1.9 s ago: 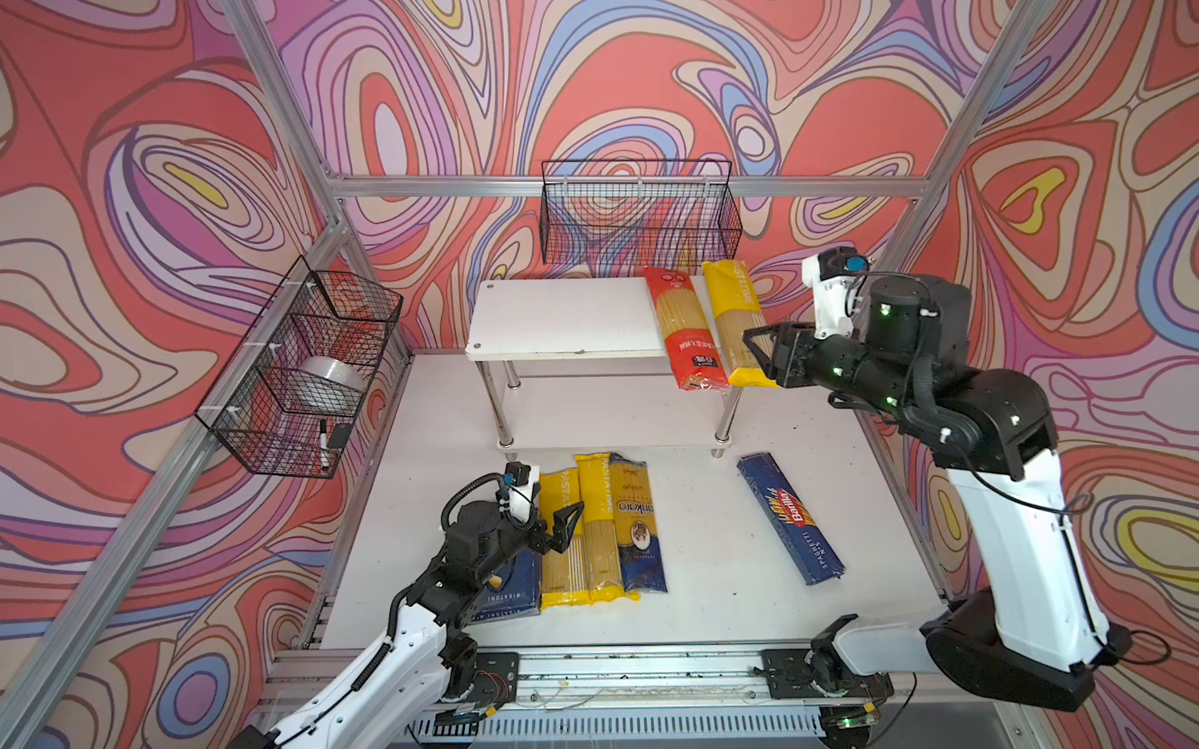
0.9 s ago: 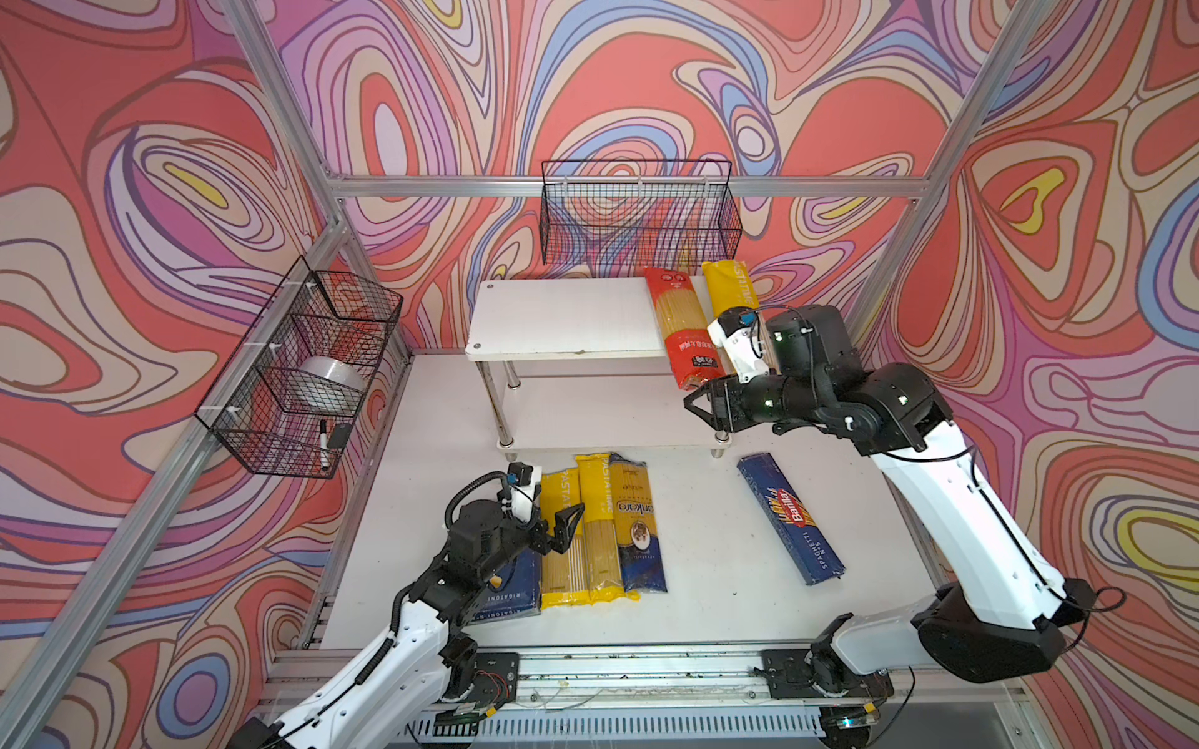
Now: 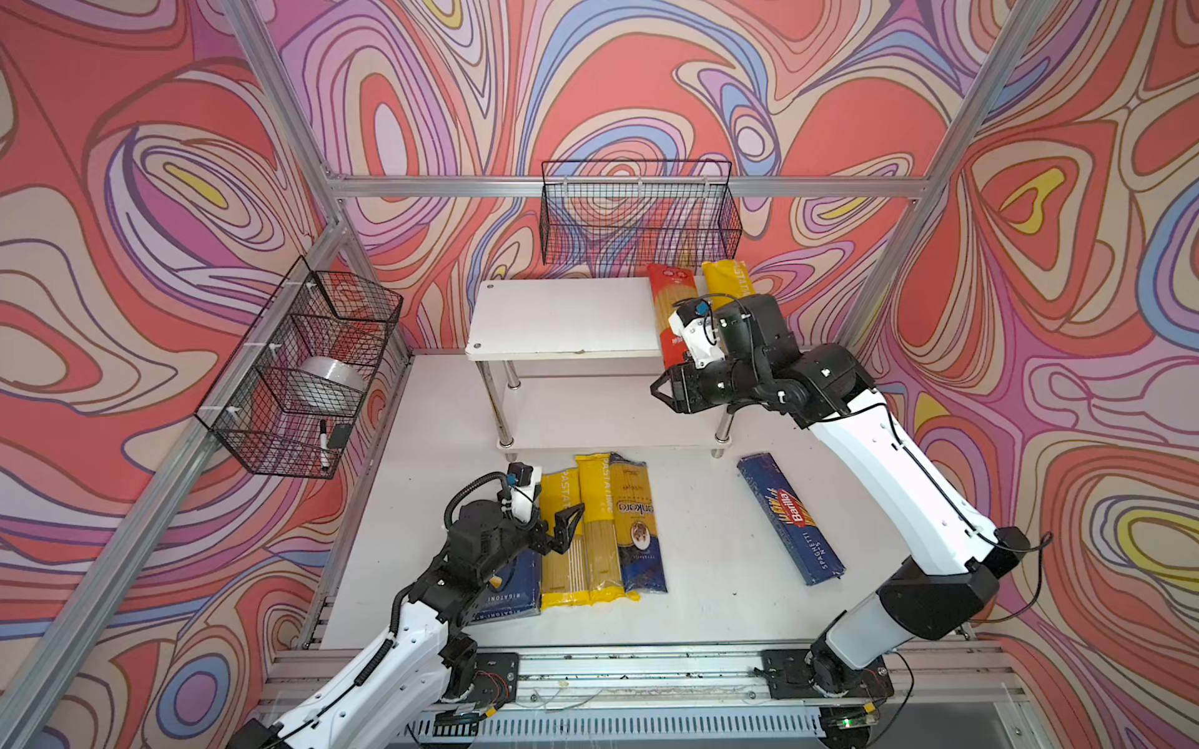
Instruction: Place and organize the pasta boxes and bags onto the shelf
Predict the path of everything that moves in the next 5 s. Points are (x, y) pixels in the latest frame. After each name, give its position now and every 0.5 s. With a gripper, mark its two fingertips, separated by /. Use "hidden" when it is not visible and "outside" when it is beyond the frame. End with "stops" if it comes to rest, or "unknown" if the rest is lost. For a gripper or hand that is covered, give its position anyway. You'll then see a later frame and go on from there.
robot's right gripper: (653, 389)/(673, 384) (648, 430)/(667, 420) (711, 527)/(734, 518) (743, 522)/(778, 524) (762, 486)/(796, 500) (785, 506)/(817, 531) (792, 498)/(820, 527) (775, 508)/(799, 538) (767, 478)/(802, 503) (762, 506)/(804, 529) (750, 520)/(793, 541)

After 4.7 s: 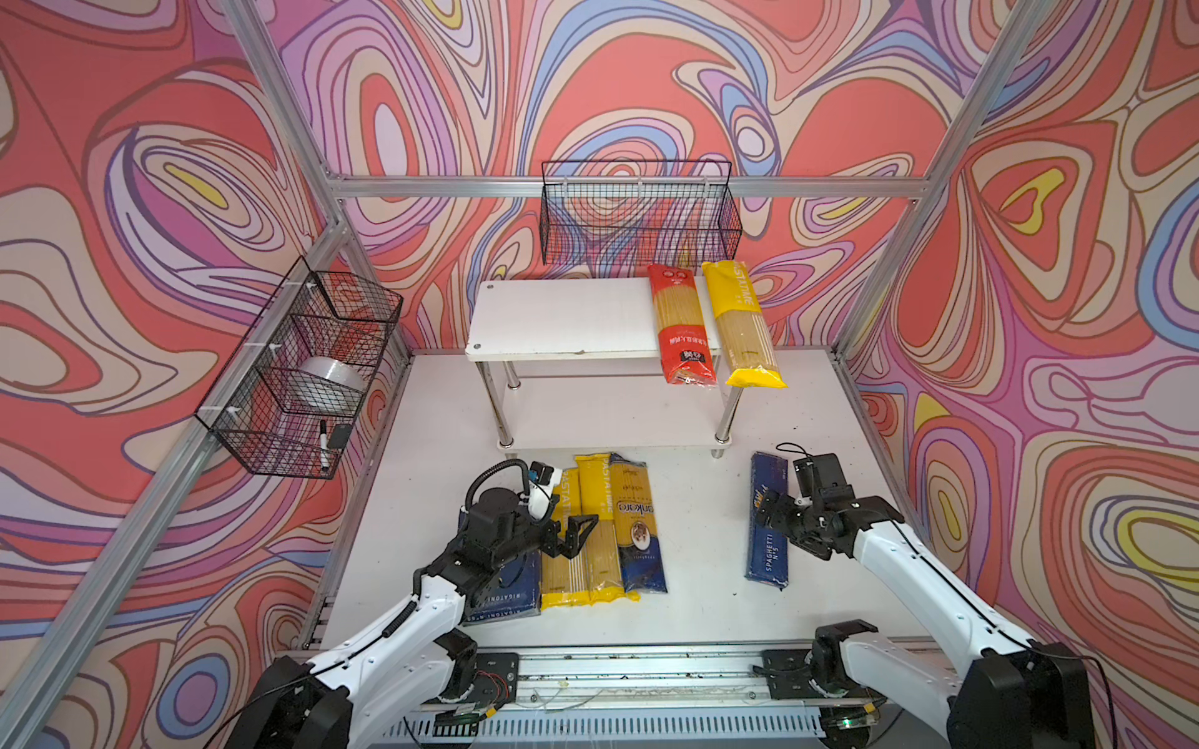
blue Barilla spaghetti pack: (768, 519) (768, 519) (768, 519) (768, 518) (767, 514) (768, 517) (777, 511) (794, 478) (803, 444) (807, 410) (811, 376)
robot's left gripper: (561, 498)/(597, 519) (561, 499)/(597, 519) (562, 504)/(597, 522) (561, 502)/(596, 521) (560, 501)/(596, 520) (560, 502)/(595, 521) (556, 502)/(592, 520) (553, 503)/(590, 521) (546, 502)/(585, 520) (528, 494)/(571, 513) (497, 496)/(546, 507)
robot's right gripper: (757, 514)/(799, 536) (749, 520)/(792, 542) (748, 526)/(788, 547) (748, 529)/(783, 547) (750, 523)/(775, 535) (754, 527)/(771, 536) (764, 528)/(779, 536) (779, 489)/(795, 495) (806, 459)/(824, 464) (808, 432)/(825, 436) (799, 395)/(816, 398)

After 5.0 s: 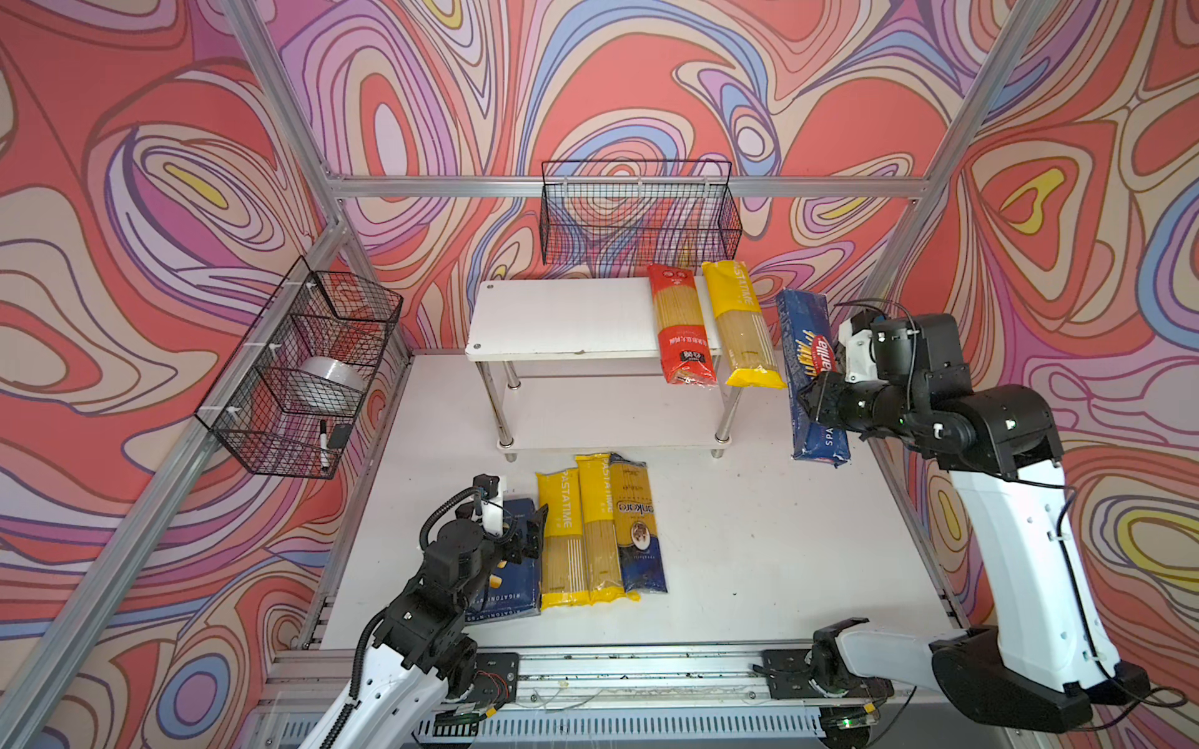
blue Barilla spaghetti pack: (811, 376) (764, 346) (681, 331) (631, 328) (627, 314) (621, 310) (623, 314) stops
robot's right gripper: (799, 395)/(816, 398) (761, 361)/(775, 364) (676, 353)/(690, 353) (619, 350)/(633, 350) (620, 340)/(635, 341) (615, 328)/(630, 328) (615, 323)/(635, 324) (622, 307)/(646, 310) (627, 317)/(655, 317) (639, 401)/(663, 392) (613, 404)/(637, 395)

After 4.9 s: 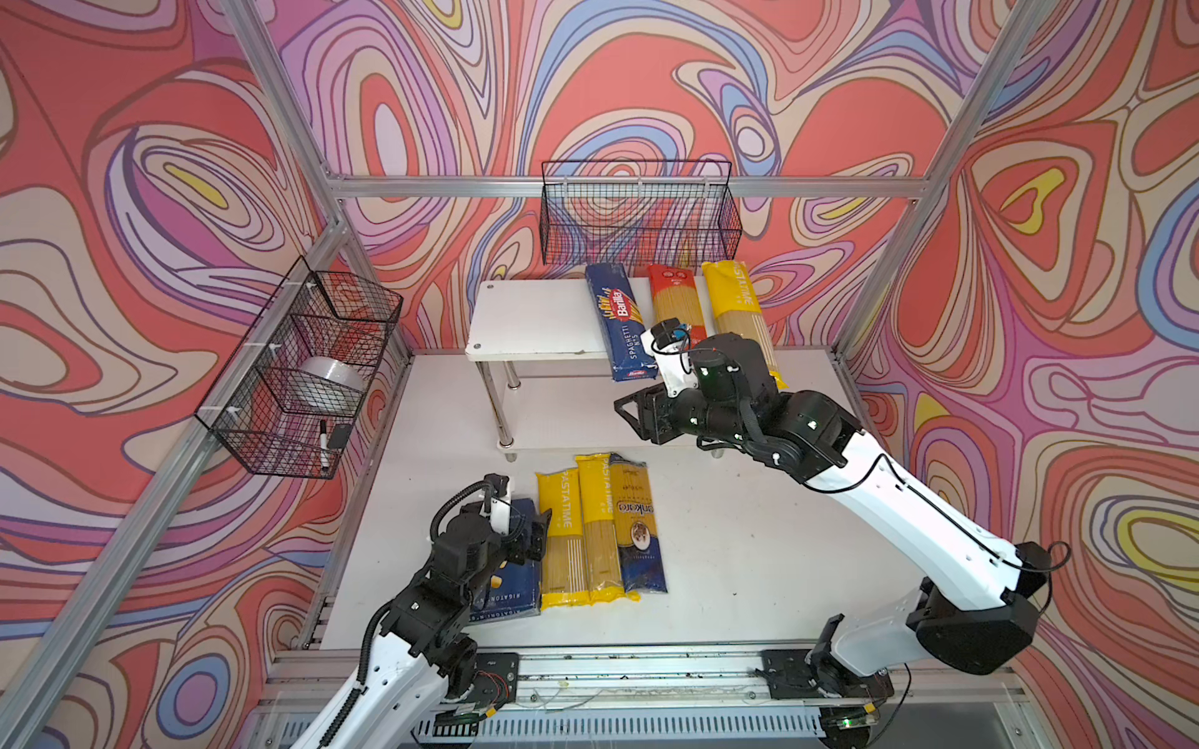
robot's right gripper: (616, 405)/(640, 396) (598, 393)/(623, 385) (580, 398)/(605, 388) (601, 427)/(625, 415) (653, 530)/(679, 517) (650, 544)/(680, 534) (642, 511)/(679, 507) (643, 530)/(682, 527) (623, 532)/(663, 526) stops

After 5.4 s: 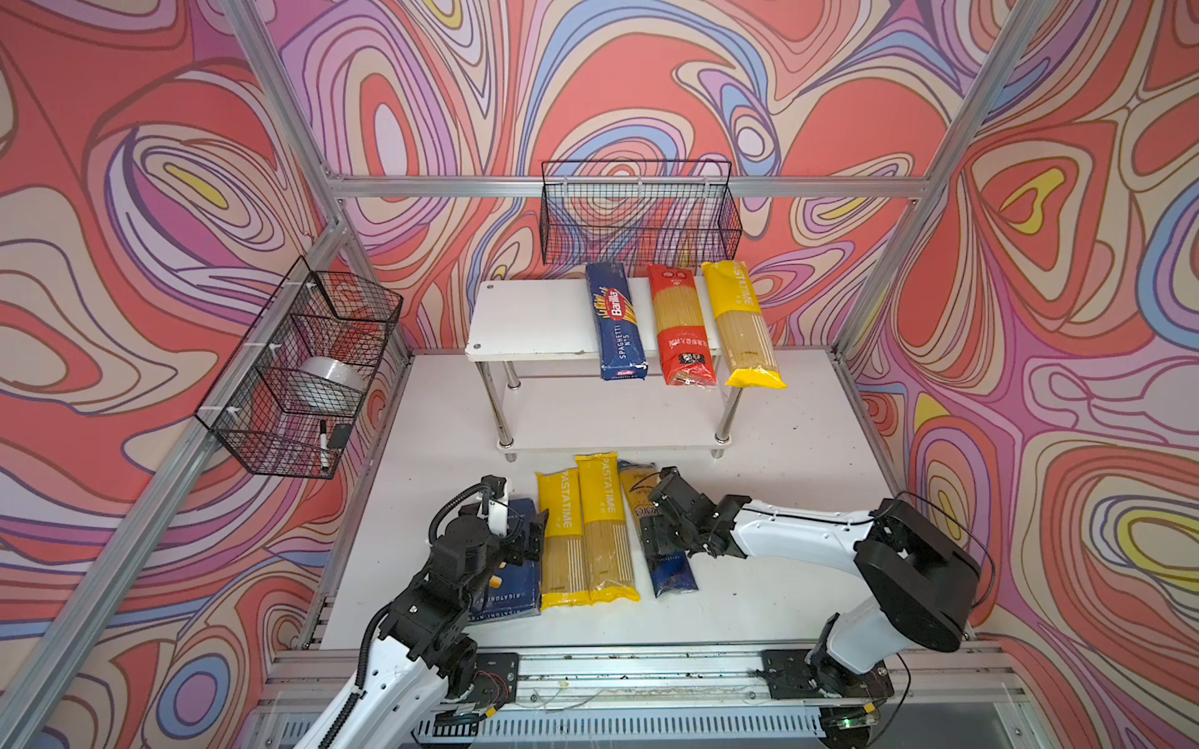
blue and gold spaghetti bag: (656, 528) (658, 529) (659, 530) (659, 530) (659, 530) (659, 530) (660, 532) (664, 534) (667, 531) (655, 522) (626, 533)
robot's right gripper: (642, 536)/(683, 529) (647, 535)/(686, 519) (650, 548)/(690, 534) (647, 554)/(687, 539) (642, 548)/(682, 534) (640, 541)/(675, 529) (651, 543)/(670, 537) (657, 545)/(670, 542) (658, 537)/(669, 535) (652, 527)/(663, 524) (623, 542)/(635, 536)

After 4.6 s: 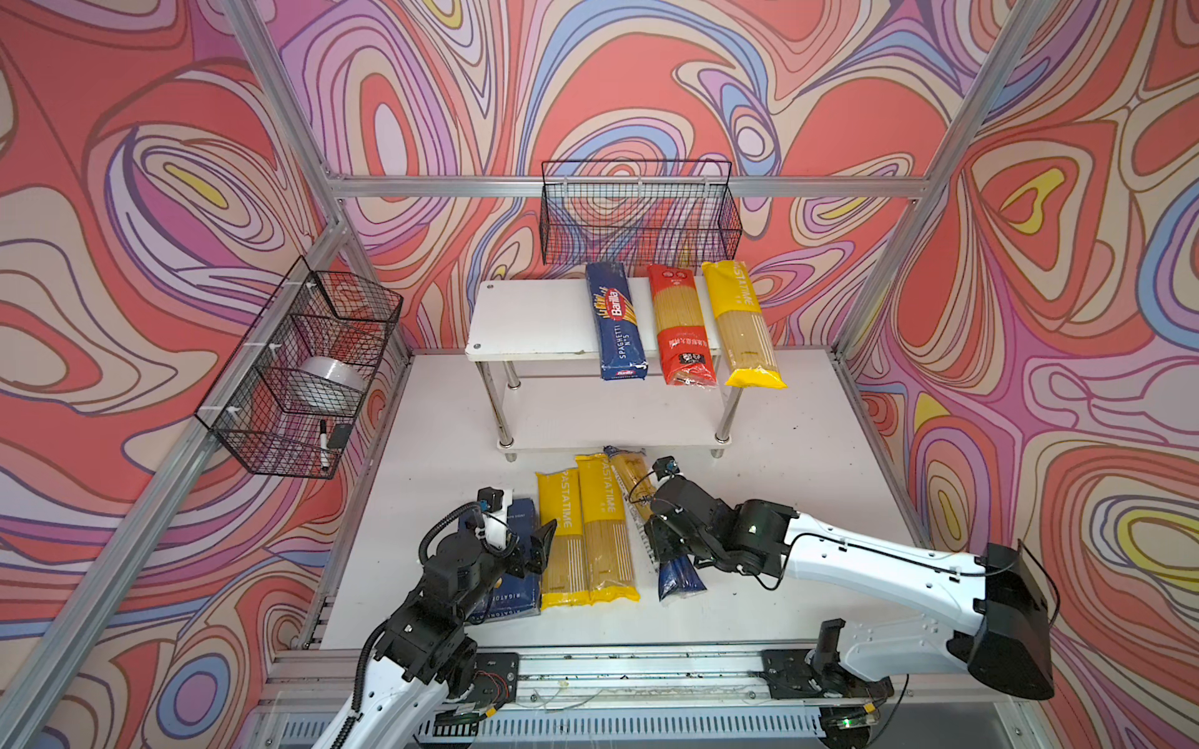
blue and gold spaghetti bag: (652, 521) (620, 536) (588, 509) (576, 475) (569, 444) (566, 407) (564, 365) (566, 343) (567, 325) (567, 315) (568, 309)
robot's right gripper: (647, 528)/(658, 524) (615, 542)/(626, 536) (585, 513)/(597, 507) (576, 478)/(589, 472) (567, 444)/(580, 438) (560, 408)/(573, 403) (560, 376)/(572, 371) (558, 347)/(570, 343) (564, 330)/(576, 328) (561, 326)/(573, 324) (560, 320)/(575, 318)

